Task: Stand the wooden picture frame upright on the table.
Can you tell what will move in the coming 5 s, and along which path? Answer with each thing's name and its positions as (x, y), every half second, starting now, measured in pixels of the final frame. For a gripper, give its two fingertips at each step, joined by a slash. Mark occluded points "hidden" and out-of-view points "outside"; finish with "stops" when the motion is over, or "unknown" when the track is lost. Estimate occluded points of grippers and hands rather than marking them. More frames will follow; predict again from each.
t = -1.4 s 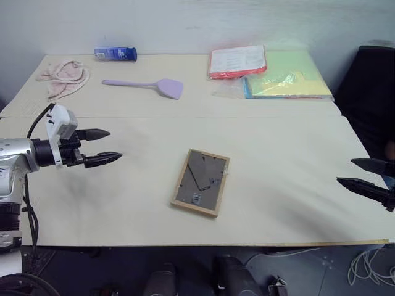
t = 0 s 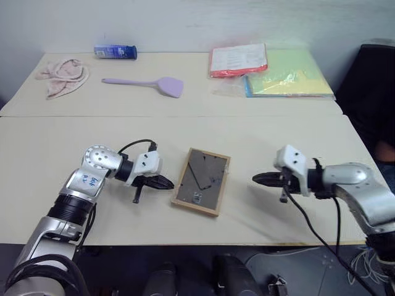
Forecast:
wooden picture frame: (201, 182) (205, 183) (210, 183) (215, 184) (215, 185) (212, 186) (213, 184) (218, 157) (226, 144) (227, 141) (222, 138)
left gripper: (173, 185)/(175, 187) (175, 188)/(177, 189) (176, 193)/(179, 193) (185, 196)/(188, 194) (201, 197)/(206, 196) (204, 200)/(209, 199) (208, 201)/(212, 199) (209, 179)/(212, 178) (210, 171)/(214, 169) (211, 167)/(215, 165) (207, 164)/(210, 162)
right gripper: (253, 177)/(252, 179) (248, 181)/(246, 183) (246, 188)/(244, 190) (242, 193)/(240, 194) (238, 195)/(237, 197) (235, 205)/(234, 207) (236, 203)/(235, 205) (249, 169)/(246, 178) (238, 129)/(230, 153) (236, 138)/(225, 167) (252, 143)/(245, 175)

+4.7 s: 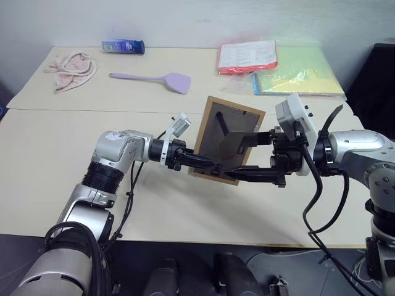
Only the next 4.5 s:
wooden picture frame: (227, 140) (218, 137) (220, 142) (219, 138) (217, 139) (212, 145) (209, 149) (207, 128) (207, 126) (214, 141)
left gripper: (212, 165)/(215, 163) (203, 163)/(207, 161) (205, 167)/(209, 165) (205, 164)/(208, 162) (201, 165)/(205, 164) (197, 166)/(202, 163) (162, 160)/(164, 166) (144, 153)/(145, 173) (148, 151)/(150, 174) (152, 151)/(154, 173)
right gripper: (235, 141)/(223, 173) (264, 144)/(259, 177) (264, 115)/(261, 137) (245, 120)/(243, 135) (241, 120)/(241, 127) (234, 125)/(235, 131) (234, 130)/(234, 139) (225, 136)/(223, 145) (224, 154)/(220, 164) (237, 173)/(229, 189)

